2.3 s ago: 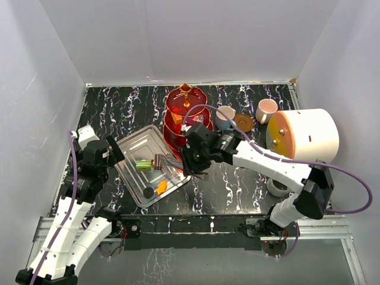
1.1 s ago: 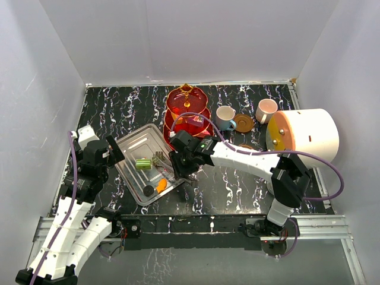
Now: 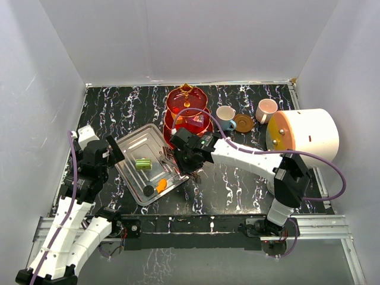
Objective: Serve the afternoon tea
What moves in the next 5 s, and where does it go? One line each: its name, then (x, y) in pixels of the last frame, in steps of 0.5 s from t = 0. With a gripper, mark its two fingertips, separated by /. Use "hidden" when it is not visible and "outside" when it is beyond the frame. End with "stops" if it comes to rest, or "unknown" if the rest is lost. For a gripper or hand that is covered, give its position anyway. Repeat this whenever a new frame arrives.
metal tongs: (179, 166) (181, 168) (183, 171) (184, 174) (182, 168) (181, 167) (182, 163) (198, 149) (202, 140) stops
chocolate layer cake slice: (164, 157) (164, 160) (164, 162) (164, 165) (164, 166) (165, 166) (169, 160) (185, 138) (187, 127) stops
robot's right gripper: (182, 174)/(189, 171) (183, 173)/(189, 170) (186, 177)/(191, 175) (187, 182)/(193, 180) (185, 175)/(193, 172) (180, 177)/(188, 174) (184, 169)/(189, 167) (211, 150)/(216, 149) (204, 148)/(209, 147) stops

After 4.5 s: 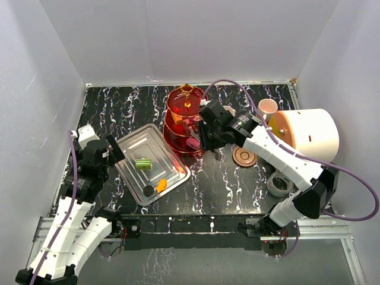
metal tongs: (201, 139) (202, 141) (197, 152) (173, 167) (162, 164) (161, 165) (163, 170) (167, 166) (166, 171) (164, 171) (168, 168)
robot's right gripper: (201, 148)/(208, 146) (202, 147)/(210, 145) (200, 160)/(206, 158) (174, 176)/(181, 173) (163, 170)/(171, 168) (163, 173)/(171, 171) (165, 177)/(169, 176) (169, 176)/(174, 174) (169, 180)/(175, 178) (163, 180)/(169, 179) (165, 177)/(170, 176)

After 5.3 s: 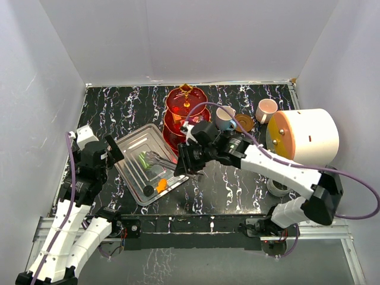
metal tongs: (172, 166) (205, 173) (228, 147) (223, 126) (218, 115) (214, 119) (220, 120) (229, 120) (233, 145) (202, 172) (183, 187)
green striped cake: (145, 160) (181, 164) (212, 127) (209, 108) (207, 96) hidden hidden hidden hidden hidden hidden
robot's right gripper: (175, 174)/(179, 173) (207, 182)/(213, 181) (226, 157)/(233, 157) (228, 128)/(235, 128) (211, 120)/(217, 120) (208, 124)/(213, 125) (208, 125)/(215, 125) (224, 126)/(231, 126) (231, 153)/(237, 153) (205, 190)/(211, 187) (174, 193)/(182, 189)

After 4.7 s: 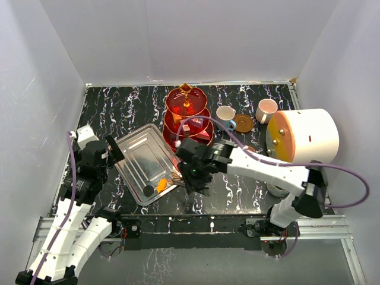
metal tongs: (187, 184) (180, 189) (173, 194) (174, 193) (176, 181) (176, 184) (175, 184) (172, 178) (168, 171) (166, 170) (160, 147)
orange fish-shaped pastry: (161, 186) (161, 186) (161, 187) (162, 186) (167, 179) (167, 181) (168, 182) (163, 171) (154, 162) (151, 160) (141, 127)
robot's right gripper: (189, 192)/(196, 189) (173, 192)/(181, 188) (173, 199)/(182, 194) (175, 201)/(181, 197) (176, 186)/(184, 182) (178, 190)/(186, 186) (178, 191)/(184, 187) (175, 185)/(181, 182) (168, 179)/(175, 175) (167, 178)/(173, 174) (160, 151)/(167, 148)

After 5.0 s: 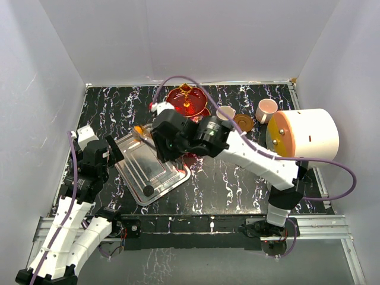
metal tongs: (157, 149) (186, 118) (191, 117) (190, 126) (189, 135) (182, 156) (172, 183) (166, 195) (164, 195) (162, 195) (174, 176)
orange fish-shaped pastry: (138, 130) (173, 96) (179, 92) (178, 96) (176, 100) stops
robot's left gripper: (93, 160)/(115, 149) (93, 160)/(115, 149) (93, 160)/(115, 149) (93, 160)/(115, 149) (91, 160)/(113, 149) (88, 161)/(110, 149) (84, 163)/(105, 150) stops
robot's right gripper: (159, 155)/(166, 152) (189, 119)/(196, 117) (188, 122)/(196, 120) (194, 122)/(204, 119) (189, 142)/(197, 140) (182, 169)/(189, 165) (175, 197)/(181, 190) (166, 202)/(173, 194) (164, 205)/(172, 197) (167, 204)/(173, 198) (176, 168)/(184, 163)

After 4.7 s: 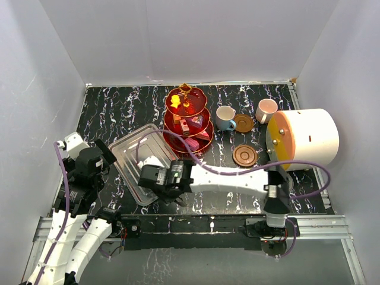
metal tongs: (163, 194) (181, 164) (199, 135) (209, 119) (195, 140) (181, 162) (165, 175) (150, 174) (145, 173) stops
black round cookie: hidden hidden hidden (200, 94) (198, 96) (196, 98) (195, 100) (195, 100) (194, 99) stops
robot's left gripper: (84, 163)/(106, 150) (86, 163)/(108, 150) (88, 162)/(110, 150) (89, 161)/(111, 149) (90, 161)/(112, 149) (86, 162)/(108, 149) (84, 164)/(106, 150) (84, 165)/(106, 151) (87, 164)/(109, 152) (90, 163)/(112, 151) (93, 161)/(116, 151)
robot's right gripper: (167, 198)/(174, 192) (197, 155)/(206, 152) (210, 127)/(219, 125) (211, 121)/(220, 118) (214, 120)/(224, 117) (194, 153)/(200, 149) (165, 176)/(170, 172) (149, 176)/(156, 170) (150, 181)/(167, 170) (175, 176)/(193, 170) (180, 172)/(192, 171)

